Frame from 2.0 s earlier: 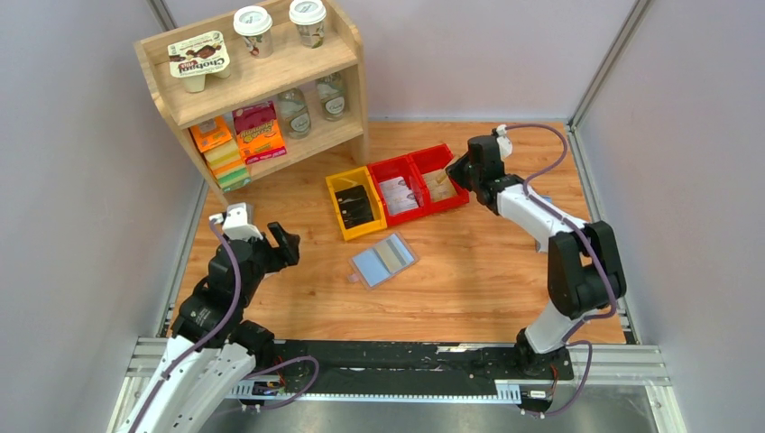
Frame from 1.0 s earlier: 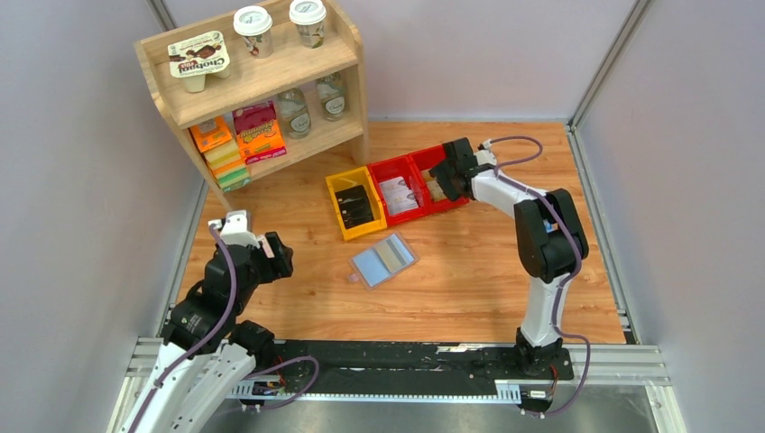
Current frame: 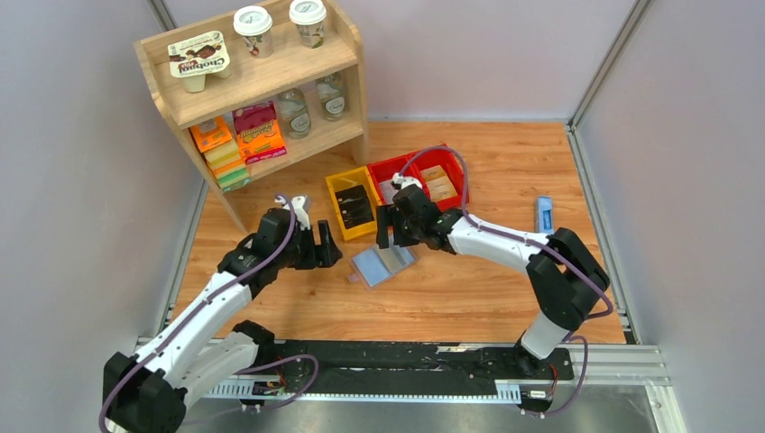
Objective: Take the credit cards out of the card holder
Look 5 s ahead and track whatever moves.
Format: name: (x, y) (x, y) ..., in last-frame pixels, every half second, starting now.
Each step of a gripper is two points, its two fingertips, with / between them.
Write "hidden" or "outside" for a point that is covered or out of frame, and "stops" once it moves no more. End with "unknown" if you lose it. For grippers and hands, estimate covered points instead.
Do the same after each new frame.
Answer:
robot's left gripper: (316, 256)/(341, 254) (328, 265)/(352, 261) (339, 272)/(353, 269) (341, 275)/(353, 273) (346, 279)/(352, 278) stops
robot's right gripper: (379, 240)/(406, 236) (378, 254)/(403, 248) (376, 257)/(400, 251) (376, 258)/(401, 250) (376, 260)/(400, 252) (374, 264)/(398, 255) (367, 270)/(389, 260) (365, 264)/(389, 253) (376, 254)/(402, 242) (372, 264)/(395, 251) (369, 266)/(391, 254)

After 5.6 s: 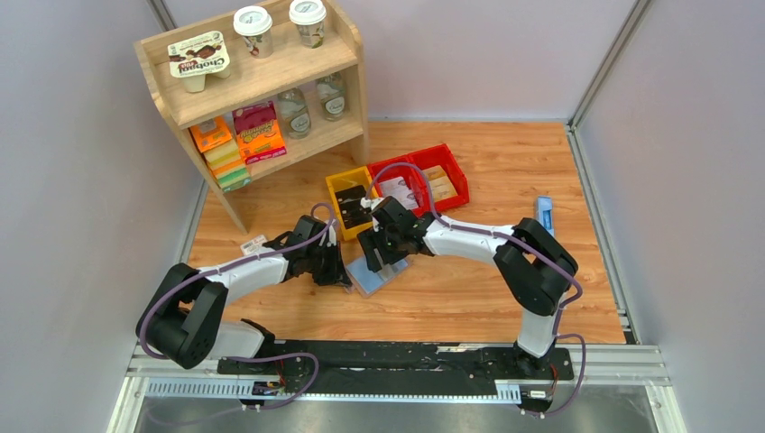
robot's left gripper: (350, 284)/(350, 284) (351, 283)/(351, 283) (348, 282)/(348, 282) (325, 266)/(339, 263) (351, 252)/(364, 245) (365, 257)/(377, 250) (367, 264)/(375, 259) (373, 262)/(377, 259) (378, 257)/(381, 255) (380, 262)/(385, 259) (380, 261)/(380, 261)
robot's right gripper: (370, 267)/(390, 256) (360, 273)/(375, 264) (353, 290)/(367, 281) (376, 255)/(389, 249) (393, 250)/(400, 248) (393, 260)/(397, 260) stops

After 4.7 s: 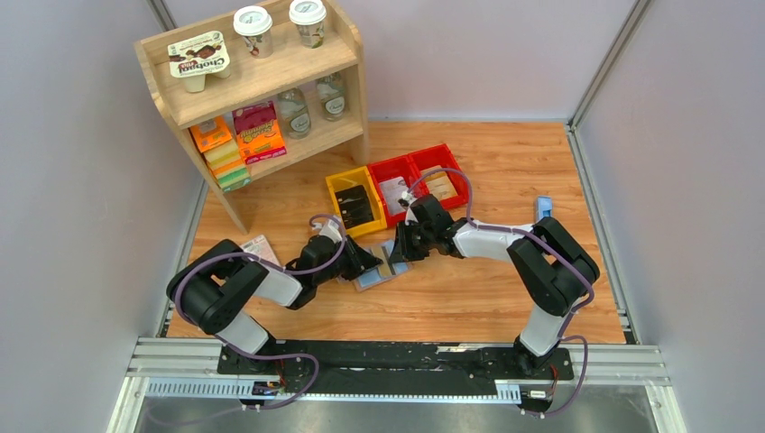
gold credit card with black stripe: (380, 262) (378, 263) (366, 267) (358, 238) (350, 209) hidden hidden hidden hidden hidden (438, 185)
robot's left gripper: (381, 262)/(382, 261) (378, 263)/(378, 263) (364, 268)/(364, 268) (345, 261)/(345, 261) (330, 227)/(330, 227) (341, 217)/(341, 217) (349, 216)/(349, 216) (342, 211)/(353, 220) (289, 203)/(318, 212) (274, 225)/(303, 225) (274, 226)/(304, 226)
robot's right gripper: (390, 261)/(393, 261) (389, 261)/(392, 261) (389, 261)/(392, 260) (390, 257)/(397, 256) (378, 201)/(404, 207) (352, 187)/(382, 200) (348, 197)/(360, 202) (366, 200)/(366, 200) (429, 176)/(429, 176) (442, 172)/(442, 172) (433, 176)/(441, 177)

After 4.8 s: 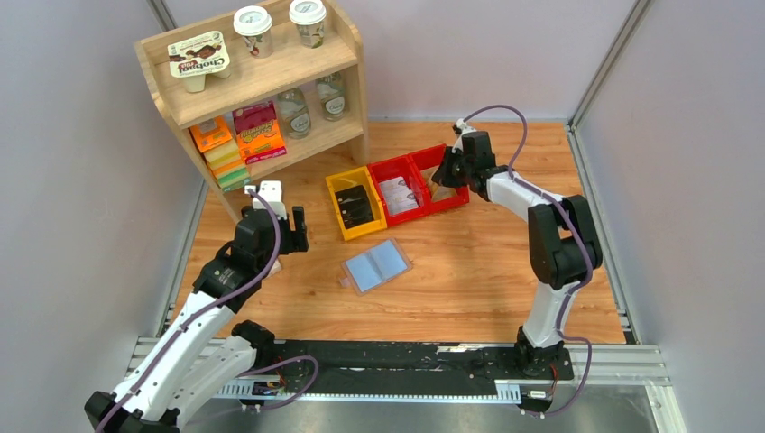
blue card holder: (377, 266) (377, 266) (377, 266) (377, 266) (377, 266) (377, 266) (376, 266) (367, 270) (360, 274) stops
robot's left gripper: (275, 226)/(304, 226) (274, 227)/(304, 226) (276, 228)/(305, 228) (273, 228)/(303, 228) (272, 229)/(302, 228) (270, 228)/(300, 227) (269, 228)/(299, 226) (269, 228)/(299, 226) (269, 228)/(299, 226) (280, 231)/(307, 230) (318, 268)/(333, 266)
robot's right gripper: (434, 178)/(434, 178) (436, 175)/(460, 177) (436, 170)/(452, 169) (440, 187)/(444, 187) (428, 177)/(450, 175) (381, 245)/(406, 237) (384, 263)/(403, 256) (390, 262)/(396, 260) (379, 258)/(380, 258) (375, 267)/(391, 261) (371, 271)/(387, 266)

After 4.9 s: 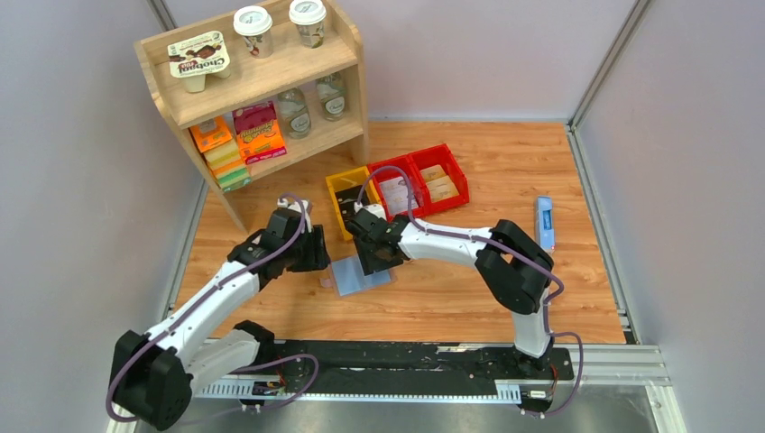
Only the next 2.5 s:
blue card holder: (361, 274) (354, 276) (346, 277) stops
robot's left gripper: (311, 261)/(329, 260) (334, 279)/(341, 278) (339, 277)/(343, 277) (338, 276)/(340, 275) (294, 242)/(315, 238) (189, 227)/(221, 215)
robot's right gripper: (370, 270)/(386, 265) (369, 271)/(378, 268) (353, 272)/(359, 270) (345, 279)/(355, 275) (401, 224)/(432, 223) (533, 174)/(574, 192)

